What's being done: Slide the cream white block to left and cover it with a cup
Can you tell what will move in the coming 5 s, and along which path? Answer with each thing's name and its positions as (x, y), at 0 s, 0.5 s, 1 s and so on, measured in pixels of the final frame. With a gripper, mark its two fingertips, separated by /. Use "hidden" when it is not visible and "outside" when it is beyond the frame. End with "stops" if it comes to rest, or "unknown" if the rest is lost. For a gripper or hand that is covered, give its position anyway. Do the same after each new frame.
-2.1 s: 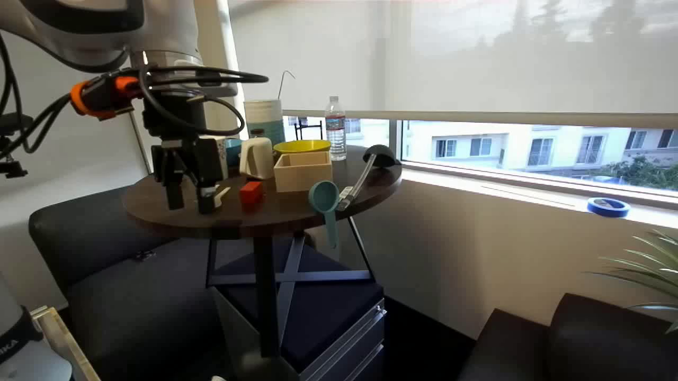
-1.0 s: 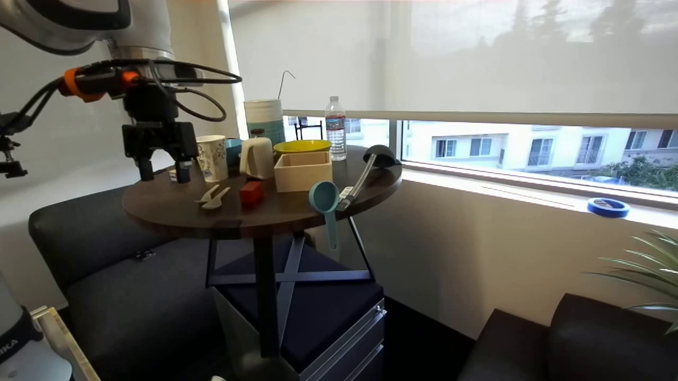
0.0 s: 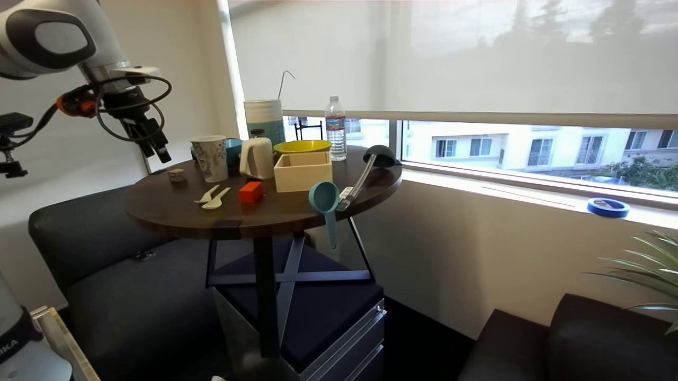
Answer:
cream white block: (177, 176) (177, 176) (177, 176) (177, 176) (177, 176) (178, 176) (177, 178) (174, 182) (170, 188) stops
gripper: (167, 161)/(152, 156) (171, 168)/(160, 164) (177, 170)/(166, 165) (185, 173)/(174, 168) (185, 179)/(175, 174) (184, 181)/(179, 179) (185, 183)/(179, 181) (178, 188)/(172, 187) (176, 193)/(170, 192) (178, 190)/(165, 187) (179, 160)/(162, 156)

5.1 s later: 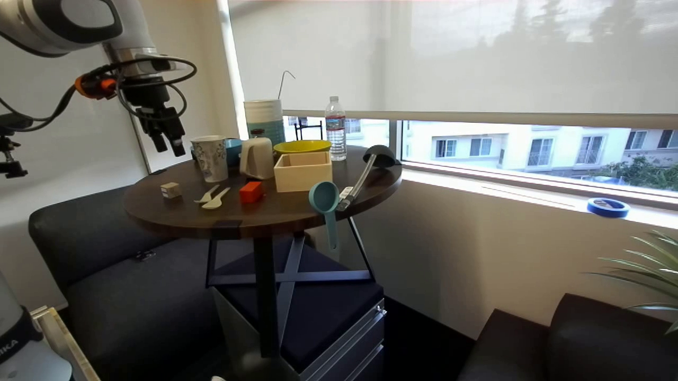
patterned paper cup: (211, 159) (211, 159) (211, 160) (208, 158) (204, 162) (199, 168) stops
gripper: (181, 155)/(165, 151) (202, 130)/(188, 127) (206, 141)/(193, 140) (204, 144)/(190, 142) (194, 151)/(180, 150) (190, 155)/(175, 154) (176, 159)/(163, 159) (172, 153)/(159, 146) (195, 150)/(189, 140) (203, 169)/(203, 157) (210, 173)/(212, 161)

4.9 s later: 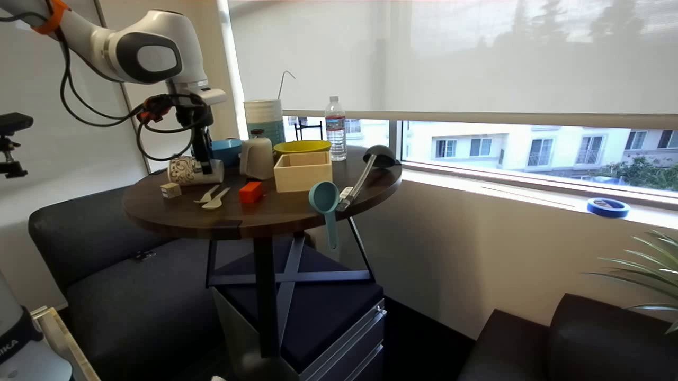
patterned paper cup: (195, 171) (196, 169) (199, 169) (192, 163) (177, 155) (176, 137) (178, 132) (175, 137) (167, 145) (155, 152) (154, 157)
gripper: (209, 172)/(210, 160) (214, 176)/(215, 163) (219, 175)/(218, 167) (221, 162)/(212, 156) (205, 151)/(189, 148) (203, 123)/(182, 122) (202, 120)/(181, 118) (203, 122)/(180, 122) (188, 134)/(162, 132) (178, 144)/(151, 143) (178, 147)/(151, 146)

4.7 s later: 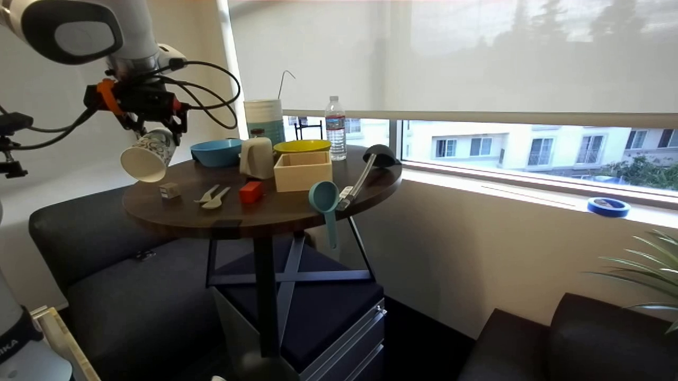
cream white block: (169, 190) (176, 191) (182, 192) (188, 190) (192, 183) (196, 176) stops
patterned paper cup: (149, 156) (158, 158) (166, 160) (173, 159) (177, 152) (181, 145) (189, 142) (195, 147) (201, 152) (205, 154) (207, 155)
gripper: (178, 144)/(151, 143) (181, 152)/(155, 151) (191, 154)/(167, 153) (198, 149)/(175, 149) (200, 144)/(178, 146) (199, 131)/(177, 133) (207, 124)/(186, 126) (212, 127)/(192, 128) (219, 135)/(199, 136) stops

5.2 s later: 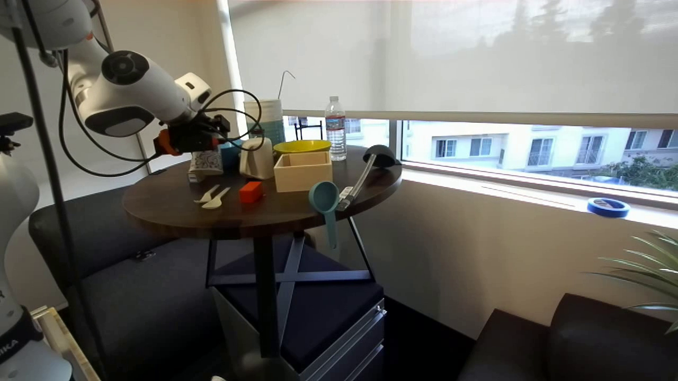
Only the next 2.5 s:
patterned paper cup: (207, 155) (206, 157) (203, 158) (193, 163) stops
gripper: (224, 134)/(198, 136) (224, 132)/(198, 136) (219, 136)/(191, 140) (214, 131)/(183, 136) (215, 129)/(185, 134) (196, 108)/(164, 111)

